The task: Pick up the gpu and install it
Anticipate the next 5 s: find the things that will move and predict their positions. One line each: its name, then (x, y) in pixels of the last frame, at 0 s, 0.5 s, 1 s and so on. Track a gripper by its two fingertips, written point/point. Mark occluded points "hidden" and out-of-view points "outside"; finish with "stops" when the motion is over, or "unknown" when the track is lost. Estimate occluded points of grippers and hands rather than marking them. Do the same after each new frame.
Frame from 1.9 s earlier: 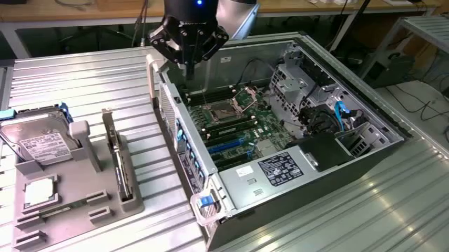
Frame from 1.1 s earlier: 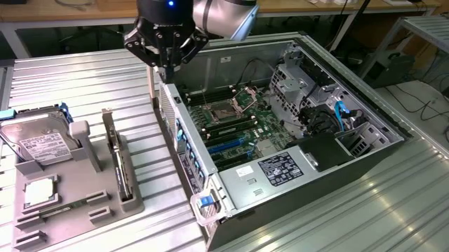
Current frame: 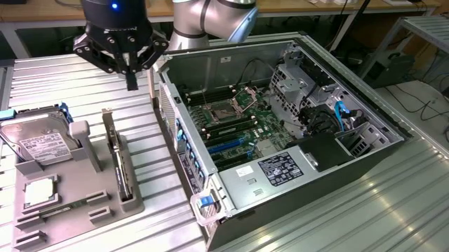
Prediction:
gripper: (133, 86)/(133, 86) (118, 89)/(118, 89) (102, 92)/(101, 92) (92, 93)/(92, 93) (92, 93)/(92, 93) (92, 93)/(92, 93) (97, 93)/(88, 94) (105, 91)/(79, 95) (109, 92)/(74, 97) (110, 100)/(75, 106) (113, 110)/(78, 117)

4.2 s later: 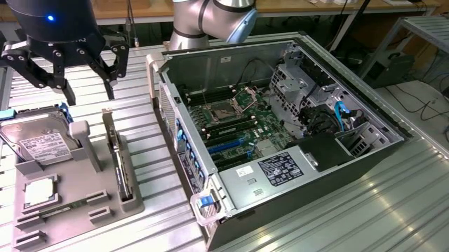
gripper: (109, 95)/(74, 100) (111, 105)/(76, 111) (114, 115)/(79, 121) (116, 122)/(81, 129) (118, 128)/(83, 136) (119, 133)/(85, 139) (122, 136)/(89, 143) (123, 140)/(91, 146) (124, 144)/(93, 151) (125, 147)/(95, 154) (128, 149)/(98, 156)

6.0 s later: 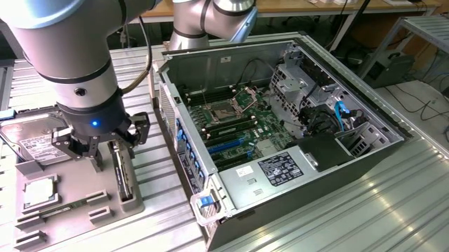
gripper: (131, 155)/(102, 162) (131, 158)/(103, 164) (132, 161)/(105, 168) (133, 164)/(106, 171) (134, 166)/(107, 173) (134, 166)/(108, 173) (134, 166)/(108, 173) (129, 168)/(113, 172) stops

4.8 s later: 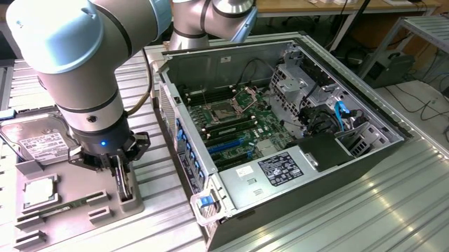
graphics card: (119, 163) (119, 163) (119, 162) (117, 160) (115, 156) (112, 149) (108, 143) (105, 135) (102, 127) (99, 117) (95, 105)
gripper: (126, 169)/(117, 172) (126, 169)/(117, 172) (126, 169)/(117, 172) (125, 166)/(115, 168) (123, 160)/(113, 162) (121, 153)/(110, 156) (118, 144)/(106, 147) (115, 137)/(103, 140) (113, 129)/(100, 131) (109, 117)/(96, 119) (106, 106)/(91, 108)

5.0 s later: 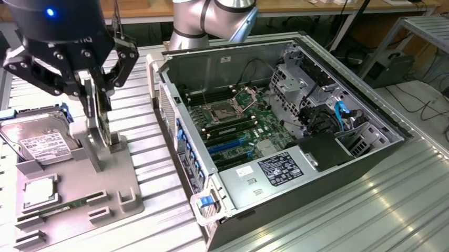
graphics card: (95, 105) (91, 94) (87, 79) (86, 70) (87, 65) (101, 62) (116, 59) (130, 57) (145, 54) (148, 53) (151, 53)
gripper: (106, 106)/(91, 108) (101, 92)/(86, 94) (97, 78)/(80, 80) (93, 67)/(76, 68) (99, 66)/(83, 68) (113, 64)/(97, 65) (128, 61)/(112, 63) (141, 59)/(126, 61) (151, 57)/(136, 59) (157, 55)/(143, 56) (158, 55)/(144, 56)

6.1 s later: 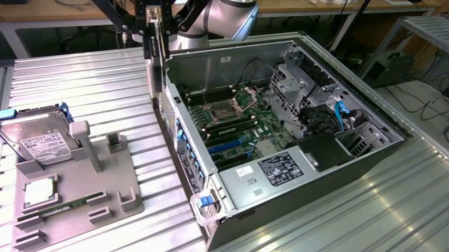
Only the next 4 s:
graphics card: (157, 51) (168, 50) (178, 49) (184, 49) (188, 49) (191, 49) (194, 48) (197, 48) (199, 49)
gripper: (165, 53)/(151, 54) (173, 52)/(160, 52) (184, 50)/(171, 51) (187, 50)/(175, 51) (191, 50)/(179, 50) (191, 50)/(179, 50) (198, 49)/(186, 50) stops

